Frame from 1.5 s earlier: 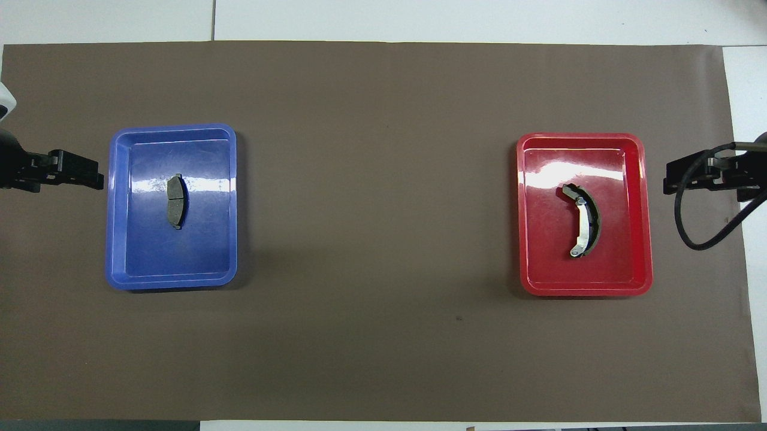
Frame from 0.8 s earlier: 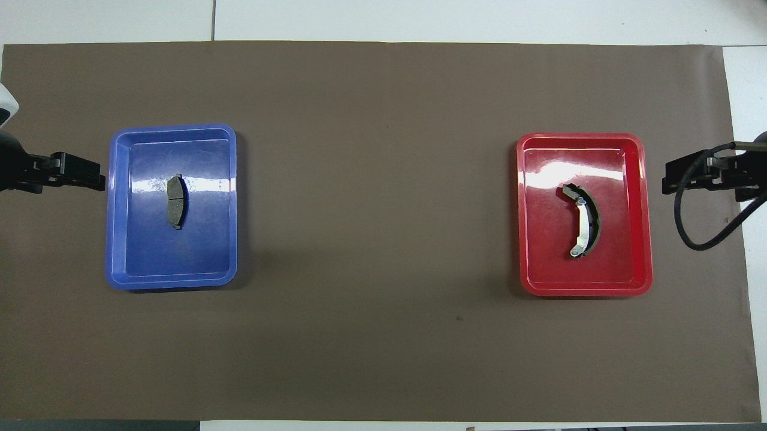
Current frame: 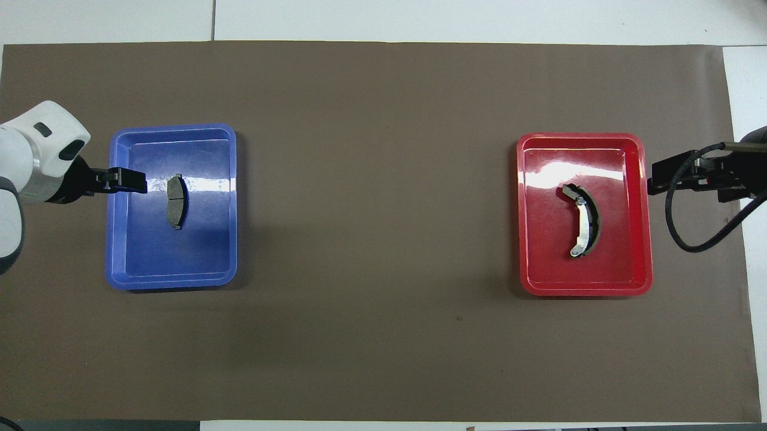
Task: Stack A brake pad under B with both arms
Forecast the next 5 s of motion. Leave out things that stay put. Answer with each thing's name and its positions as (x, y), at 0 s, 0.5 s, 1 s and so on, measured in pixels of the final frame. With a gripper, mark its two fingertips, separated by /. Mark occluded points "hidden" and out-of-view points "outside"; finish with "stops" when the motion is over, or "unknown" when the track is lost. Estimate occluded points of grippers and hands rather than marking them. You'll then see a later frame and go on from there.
small dark grey brake pad: (176, 201) (176, 201) (176, 201) (174, 201) (157, 182) (251, 182) (349, 200) hidden (397, 208) stops
curved silver and black brake shoe: (582, 219) (582, 219) (582, 219) (582, 219) (582, 219) (582, 219) (582, 218) (579, 211) (540, 195) (497, 178) (457, 185)
robot's left gripper: (139, 184)/(89, 187) (172, 186)/(130, 188) (190, 192)/(151, 194) (181, 199)/(163, 200) (160, 180)/(141, 181) (266, 175)/(246, 176) (378, 196)/(360, 196) (407, 203)/(387, 202) (406, 191)/(365, 192) (361, 162)/(318, 168) (266, 154)/(217, 155)
robot's right gripper: (721, 193)/(654, 186) (705, 196)/(644, 192) (633, 204)/(586, 205) (611, 210)/(569, 214) (606, 214)/(565, 219) (603, 215)/(566, 220) (592, 218)/(572, 222) (594, 207)/(574, 209) (557, 193)/(536, 194) (512, 178)/(492, 176) (468, 191)/(448, 186)

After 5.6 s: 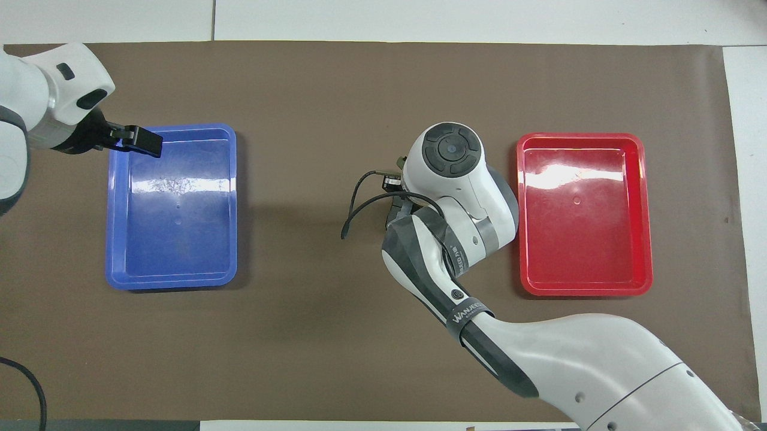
robot's left gripper: (153, 148)/(98, 141) (93, 163)/(32, 160) (90, 167)/(29, 164) (73, 179)/(11, 178) (63, 187)/(0, 187) stops
robot's right gripper: (425, 197)/(406, 193) (425, 202)/(407, 198) (424, 202)/(405, 198) (422, 203)/(403, 199) (430, 202)/(392, 194) (502, 164)/(455, 154) (624, 178)/(569, 171) (730, 200)/(664, 194) (757, 190)/(684, 183) (750, 193)/(678, 187) (746, 191)/(674, 186)

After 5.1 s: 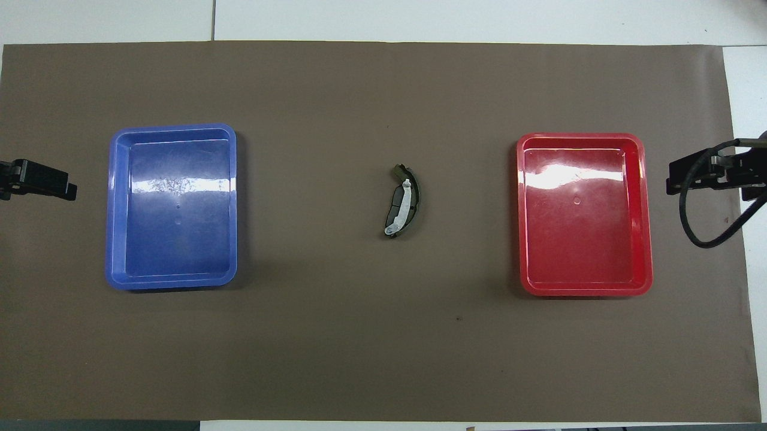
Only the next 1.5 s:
robot's right gripper: (746, 192)/(674, 186) (746, 193)/(674, 187) (750, 181)/(681, 172) (749, 178)/(680, 174)

